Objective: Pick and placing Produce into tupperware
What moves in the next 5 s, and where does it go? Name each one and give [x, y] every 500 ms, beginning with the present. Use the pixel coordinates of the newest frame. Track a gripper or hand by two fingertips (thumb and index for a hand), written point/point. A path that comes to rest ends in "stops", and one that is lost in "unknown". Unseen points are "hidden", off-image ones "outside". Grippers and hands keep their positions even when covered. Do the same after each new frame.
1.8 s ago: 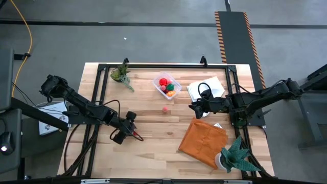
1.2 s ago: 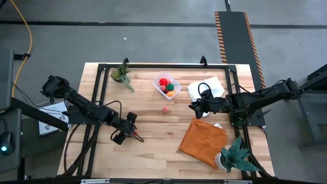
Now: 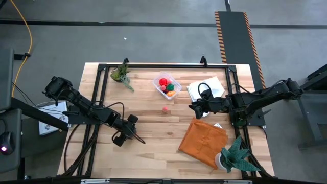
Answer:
small red fruit: [135, 133] [135, 133] [136, 134] [137, 134] [141, 132] [146, 124] [149, 109] [150, 96] [149, 84] [148, 70] [151, 60]
robot's left gripper: [136, 133]/[132, 139] [135, 134]/[133, 138] [135, 134]/[133, 138] [138, 134]/[137, 137] [142, 131]/[141, 135] [148, 123]/[147, 127] [151, 107]/[151, 111] [151, 93]/[152, 97] [150, 81]/[151, 86] [148, 67]/[149, 71] [150, 55]/[151, 59]
robot's right gripper: [189, 106]/[191, 103] [189, 106]/[191, 103] [189, 106]/[191, 103] [189, 106]/[191, 103] [189, 107]/[191, 104] [188, 108]/[189, 105] [188, 109]/[189, 106] [188, 110]/[189, 106] [187, 109]/[188, 106] [186, 103]/[187, 99] [186, 92]/[187, 89]

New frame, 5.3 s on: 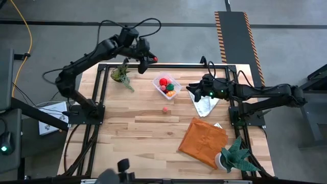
small red fruit: [155, 59] [160, 65] [162, 71] [163, 78] [165, 83] [165, 83] stops
human hand: outside outside outside [131, 177]/[138, 167] [136, 176]/[145, 169] [137, 176]/[146, 169] [138, 176]/[147, 168] [139, 175]/[147, 167] [139, 175]/[147, 167] [136, 176]/[144, 167] [128, 180]/[132, 173]
robot's left gripper: [156, 58]/[156, 61] [161, 65]/[161, 68] [162, 71]/[162, 74] [164, 77]/[163, 81] [164, 81]/[162, 84] [165, 81]/[163, 84] [168, 81]/[166, 84] [168, 80]/[165, 85] [169, 79]/[165, 85] [167, 77]/[164, 82] [161, 73]/[160, 78]

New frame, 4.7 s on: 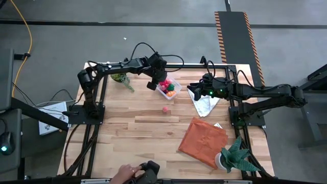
human hand: [135, 176]/[142, 167] [123, 183]/[126, 177] outside outside outside outside outside outside outside outside outside
robot's left gripper: [165, 76]/[163, 81] [155, 72]/[155, 78] [148, 89]/[150, 93] [146, 89]/[149, 93] [140, 95]/[144, 100] [140, 103]/[144, 107] [148, 110]/[152, 113] [155, 108]/[159, 112] [161, 109]/[163, 113] [161, 108]/[165, 114] [160, 106]/[165, 114]
robot's right gripper: [187, 86]/[190, 84] [187, 86]/[190, 84] [186, 89]/[188, 87] [185, 96]/[187, 93] [186, 100]/[186, 97] [186, 102]/[187, 99] stops

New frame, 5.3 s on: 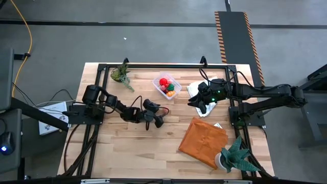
small pink fruit: [165, 109] [165, 109] [165, 109] [165, 109] [165, 109] [165, 109] [165, 109] [165, 109] [165, 108] [163, 105] [157, 100]
robot's left gripper: [160, 105]/[166, 114] [164, 105]/[169, 113] [167, 106]/[171, 115] [166, 106]/[170, 113] [165, 107]/[169, 113] [165, 107]/[168, 112] [165, 108]/[167, 111] [165, 107]/[167, 111] [165, 106]/[167, 110] [164, 102]/[166, 106] [159, 97]/[161, 101]

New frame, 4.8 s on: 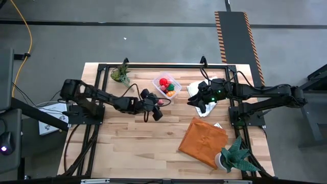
small pink fruit: [160, 102] [154, 96] [148, 90] [143, 80] [139, 65] [136, 50] [136, 46] [144, 43] [153, 53] [157, 62] [160, 68]
human hand: outside outside outside outside outside outside outside [106, 183]/[112, 178] [119, 183]/[125, 176] outside outside
robot's left gripper: [161, 100]/[163, 103] [154, 93]/[156, 97] [148, 86]/[150, 91] [146, 81]/[147, 86] [140, 59]/[144, 63] [138, 45]/[141, 49] [138, 45]/[140, 49] [147, 41]/[147, 44] [156, 53]/[157, 56] [160, 62]/[160, 66] [161, 56]/[162, 60]
robot's right gripper: [187, 103]/[188, 100] [186, 102]/[187, 99] [185, 99]/[186, 96] [184, 91]/[185, 89] [184, 86]/[186, 84] [185, 84]/[186, 82] [185, 82]/[187, 80] [186, 80]/[187, 79] [185, 80]/[187, 78] [182, 83]/[184, 81] [182, 83]/[184, 81]

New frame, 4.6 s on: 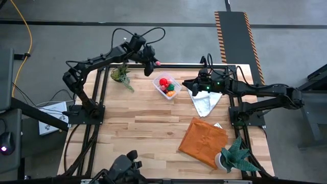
small pink fruit: [157, 63] [160, 69] [163, 74] [166, 79] [167, 81] stops
human hand: outside outside outside [128, 181]/[132, 171] [132, 181]/[136, 171] [135, 180]/[138, 171] [135, 180]/[139, 172] [135, 180]/[141, 171] [130, 182]/[134, 177] outside outside
robot's left gripper: [159, 63]/[160, 67] [161, 58]/[162, 61] [162, 68]/[163, 71] [163, 75]/[164, 79] [164, 79]/[164, 82] [165, 81]/[165, 85] [165, 82]/[166, 85] [164, 81]/[166, 87] [164, 80]/[165, 83] [159, 76]/[159, 76] [142, 74]/[142, 74]
robot's right gripper: [182, 83]/[184, 81] [182, 83]/[184, 81] [182, 83]/[183, 81] [182, 84]/[183, 82] [182, 84]/[183, 81] [182, 84]/[183, 82] [182, 85]/[183, 82] [182, 85]/[183, 83] [186, 85]/[187, 82] [195, 86]/[195, 86] [203, 92]/[203, 92]

